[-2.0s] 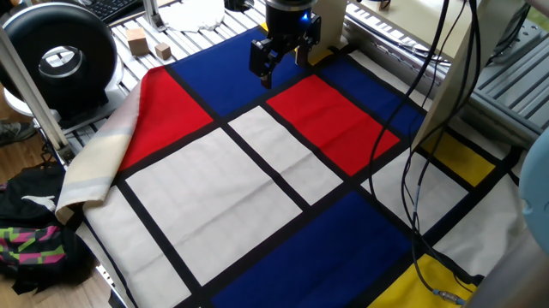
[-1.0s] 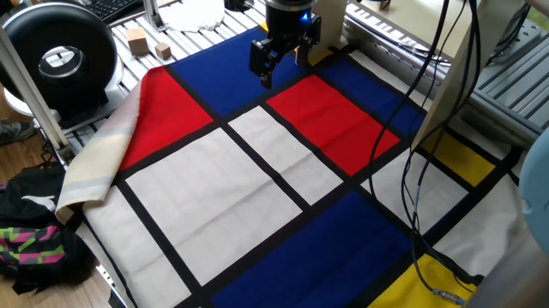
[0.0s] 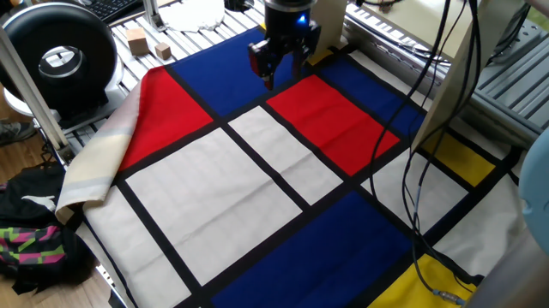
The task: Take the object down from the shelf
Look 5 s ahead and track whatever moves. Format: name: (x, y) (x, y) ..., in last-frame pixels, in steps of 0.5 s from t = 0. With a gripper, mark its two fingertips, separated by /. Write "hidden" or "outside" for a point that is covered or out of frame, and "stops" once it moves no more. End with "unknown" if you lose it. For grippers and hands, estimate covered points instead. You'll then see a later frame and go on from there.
black two-finger gripper: (269, 88)/(297, 74) (276, 88)/(280, 86) (276, 88)/(280, 86) (276, 88)/(280, 86) (276, 87)/(279, 85) (274, 84)/(278, 81) (274, 84)/(278, 81) (277, 83)/(280, 81) (287, 80)/(291, 78) (287, 80)/(291, 78) (283, 79)/(286, 76)

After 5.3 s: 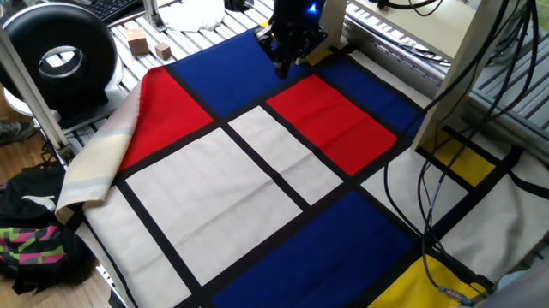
black two-finger gripper: (280, 78)/(283, 75) (320, 65)/(324, 62) (329, 62)/(333, 60) (357, 57)/(360, 55) (370, 52)/(373, 49) (376, 49)/(379, 47) (377, 49)/(381, 46) (377, 49)/(381, 46) (377, 49)/(381, 46) outside (427, 2)/(431, 0)

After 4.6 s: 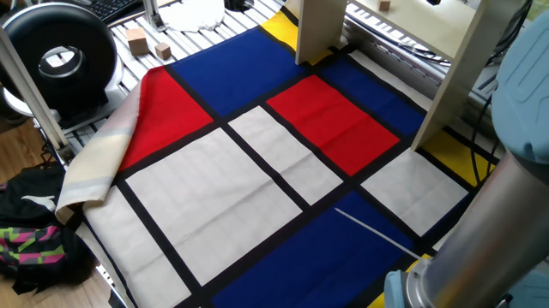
black two-finger gripper: outside (427, 2)/(431, 0) (424, 1)/(427, 0) (415, 3)/(418, 1) (406, 4)/(413, 1) (401, 4)/(413, 1) (401, 4)/(412, 1) (398, 1)/(410, 0) (397, 1)/(409, 0) (397, 1)/(409, 0) outside

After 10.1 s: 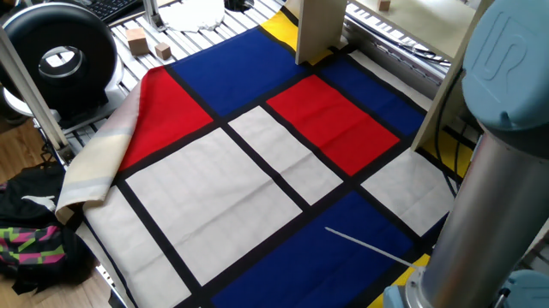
small wooden cube: (383, 4) (383, 4) (383, 4) (388, 6) (401, 11) stops

